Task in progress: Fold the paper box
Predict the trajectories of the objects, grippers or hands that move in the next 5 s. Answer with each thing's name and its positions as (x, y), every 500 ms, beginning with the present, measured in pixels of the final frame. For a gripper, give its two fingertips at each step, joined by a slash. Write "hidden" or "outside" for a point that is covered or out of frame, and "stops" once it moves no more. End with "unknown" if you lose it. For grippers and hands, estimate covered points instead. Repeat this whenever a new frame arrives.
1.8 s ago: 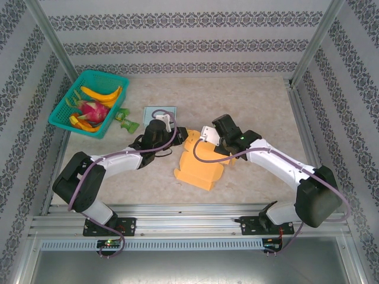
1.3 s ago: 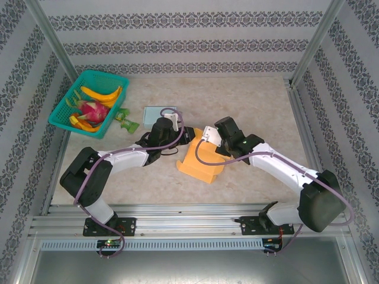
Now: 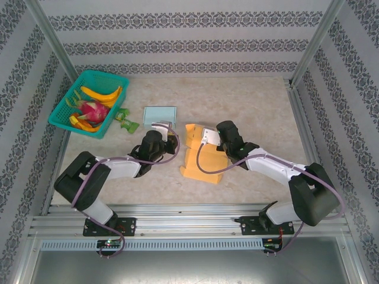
robot's left gripper: (174, 135)/(177, 135) (172, 136)/(174, 138) (176, 137)/(180, 139) (179, 137)/(183, 140) (181, 137)/(184, 139) (183, 138)/(186, 140) (189, 138)/(191, 140) (189, 138)/(192, 141) (187, 136)/(191, 139) (188, 136)/(192, 139) (182, 132)/(187, 134)

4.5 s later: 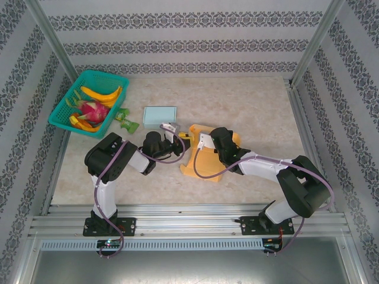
robot's left gripper: (188, 136)/(192, 139) (182, 132)/(187, 134) (188, 138)/(192, 141) (170, 132)/(175, 134) (177, 136)/(181, 139) (186, 137)/(189, 141) (190, 138)/(194, 142) (188, 136)/(193, 139) (187, 136)/(192, 138) (184, 134)/(186, 134) (181, 134)/(187, 135)

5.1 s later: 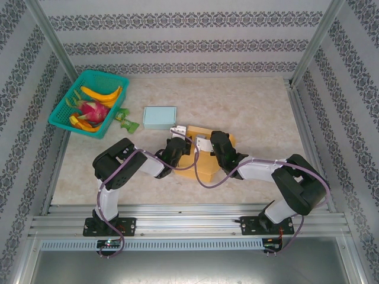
orange paper box: (204, 154) (204, 154) (203, 155) (199, 155) (196, 156) (192, 156) (192, 156) (193, 155) (193, 154) stops
robot's left gripper: (181, 135)/(187, 136) (184, 136)/(186, 136) (179, 136)/(186, 138) (186, 135)/(186, 135) (178, 138)/(179, 138) stops
robot's right gripper: (215, 133)/(215, 133) (214, 133)/(214, 133) (214, 133)/(214, 133) (215, 133)/(215, 133) (216, 132)/(222, 124) (216, 133)/(227, 132) (204, 137)/(214, 139) (201, 134)/(208, 136) (202, 135)/(209, 137) (204, 136)/(214, 138) (210, 143)/(220, 146)

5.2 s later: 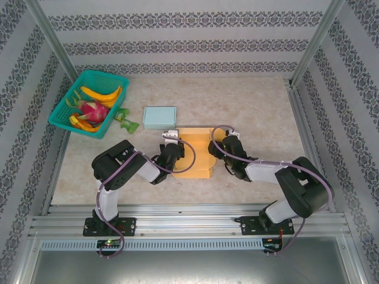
robot's right gripper: (212, 144)/(222, 146) (202, 142)/(210, 143) (194, 144)/(203, 144) (219, 149)/(230, 148) (231, 153)/(240, 152) (212, 157)/(221, 154) (213, 151)/(222, 148) (210, 146)/(218, 144) (211, 143)/(218, 141) (216, 140)/(223, 139) (207, 144)/(213, 142)

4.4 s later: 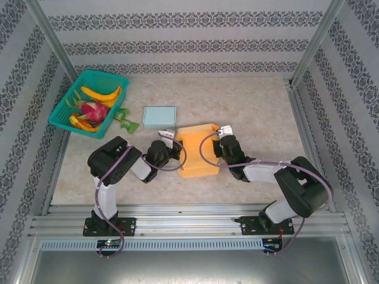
robot's right gripper: (217, 140)/(223, 138) (208, 144)/(214, 142) (211, 141)/(214, 140) (217, 140)/(219, 140) (216, 138)/(223, 138) (213, 139)/(219, 139) (213, 139)/(219, 139) (209, 134)/(216, 133) (213, 133)/(219, 133) (214, 142)/(225, 141) (216, 134)/(227, 134)

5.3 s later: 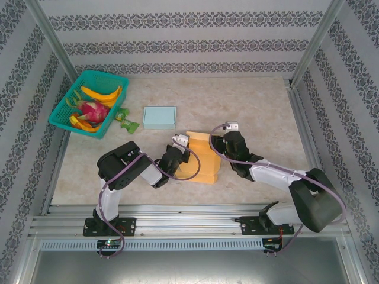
orange paper box: (200, 157) (200, 157) (201, 156) (200, 156) (200, 153) (197, 150) (197, 149) (197, 149) (197, 149) (200, 144) (201, 138)
robot's left gripper: (185, 141)/(186, 141) (182, 142)/(188, 144) (180, 145)/(186, 148) (186, 138)/(189, 140) (191, 133)/(193, 134) (191, 130)/(191, 130) (186, 137)/(192, 139) (165, 145)/(177, 146) (166, 160)/(176, 158) (182, 149)/(184, 148) (179, 132)/(180, 132)
robot's right gripper: (213, 137)/(224, 136) (215, 137)/(225, 137) (216, 136)/(226, 136) (215, 137)/(226, 136) (214, 136)/(225, 136) (212, 136)/(223, 136) (212, 136)/(223, 136) (213, 136)/(223, 137) (213, 136)/(224, 136) (215, 134)/(225, 135) (224, 134)/(235, 135)

